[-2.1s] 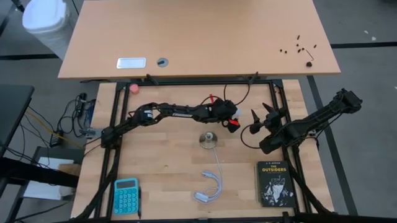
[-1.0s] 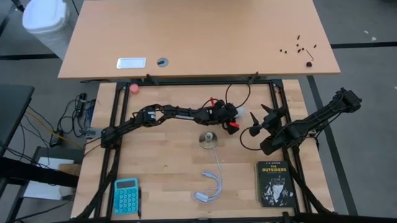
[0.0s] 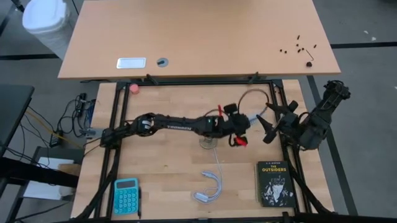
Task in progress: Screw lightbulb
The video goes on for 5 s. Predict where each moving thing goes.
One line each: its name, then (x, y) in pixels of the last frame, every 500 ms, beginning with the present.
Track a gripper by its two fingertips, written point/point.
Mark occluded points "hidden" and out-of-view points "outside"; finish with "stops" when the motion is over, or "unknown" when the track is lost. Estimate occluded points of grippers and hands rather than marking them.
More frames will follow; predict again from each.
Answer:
white lightbulb: (250, 120) (247, 141) (244, 154) (244, 156) (236, 147) (228, 138) (227, 137) (225, 138) (225, 139) (221, 130) (216, 131)
robot's left gripper: (245, 117)/(247, 123) (241, 139)/(242, 145) (234, 146)/(236, 152) (250, 157)/(251, 164) (243, 146)/(246, 153) (226, 135)/(229, 141) (227, 132)/(230, 139) (227, 133)/(230, 140) (225, 134)/(228, 140) (223, 127)/(226, 133) (212, 131)/(215, 137)
robot's right gripper: (257, 115)/(266, 104) (259, 115)/(267, 104) (253, 121)/(259, 108) (258, 112)/(264, 99) (254, 123)/(257, 111) (243, 129)/(248, 118) (233, 135)/(237, 123) (231, 135)/(235, 123) (231, 131)/(236, 119) (234, 129)/(239, 118) (233, 129)/(238, 117)

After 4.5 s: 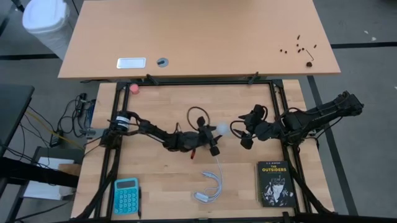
white lightbulb: (221, 130) (216, 131) (210, 131) (211, 134) (211, 133) (211, 133) (212, 134) (212, 138) stops
robot's left gripper: (223, 127)/(226, 133) (212, 131)/(215, 137) (213, 130)/(215, 135) (213, 132)/(215, 137) (211, 131)/(214, 137) (210, 131)/(214, 138) (211, 131)/(215, 140) stops
robot's right gripper: (234, 129)/(239, 118) (233, 129)/(238, 117) (231, 130)/(235, 118) (224, 132)/(228, 120) (219, 135)/(223, 124) stops

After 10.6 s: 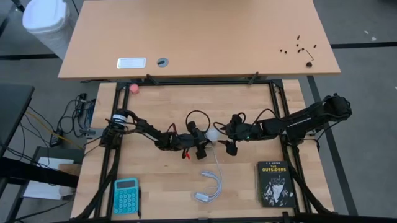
robot's right gripper: (218, 141)/(221, 130) (217, 144)/(219, 133) (214, 141)/(216, 129) (212, 140)/(214, 128) (210, 139)/(211, 127) (208, 141)/(209, 128) (205, 141)/(206, 127) (212, 140)/(213, 126) (223, 143)/(225, 131) (212, 141)/(215, 129) (207, 140)/(209, 129)

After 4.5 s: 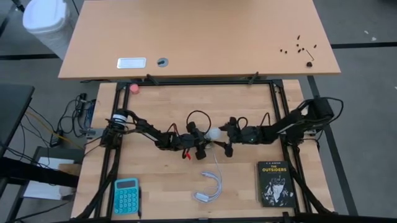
white lightbulb: (213, 134) (212, 134) (211, 133) (210, 132) (210, 132) (209, 132) (209, 133) (210, 134) (211, 135) (218, 136) (246, 140)
robot's right gripper: (212, 141)/(215, 129) (207, 140)/(209, 129) (207, 137)/(209, 128) (206, 138)/(207, 129) (207, 139)/(207, 130) (206, 139)/(206, 131) (204, 139)/(206, 131) (207, 144)/(207, 132) (210, 148)/(210, 134) (208, 143)/(210, 131) (226, 141)/(227, 130)

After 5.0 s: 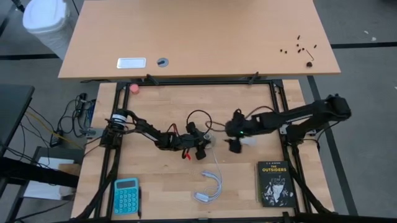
white lightbulb: (246, 140) hidden hidden hidden hidden hidden hidden (232, 133) (225, 131) (216, 132) (210, 133)
robot's left gripper: (208, 134)/(211, 141) (208, 134)/(211, 141) (208, 134)/(211, 141) (208, 134)/(211, 141) (208, 134)/(211, 141) (208, 132)/(212, 141) (204, 128)/(209, 139) (200, 124)/(205, 135) (197, 127)/(202, 138) (193, 124)/(199, 133) (197, 126)/(199, 135)
robot's right gripper: (226, 141)/(227, 130) (246, 143)/(245, 131) (246, 146)/(245, 135) (245, 143)/(244, 137) (241, 138)/(240, 132) (237, 135)/(237, 130) (237, 135)/(236, 130) (229, 139)/(230, 133) (220, 136)/(221, 131) (210, 134)/(210, 131) (201, 130)/(203, 131)

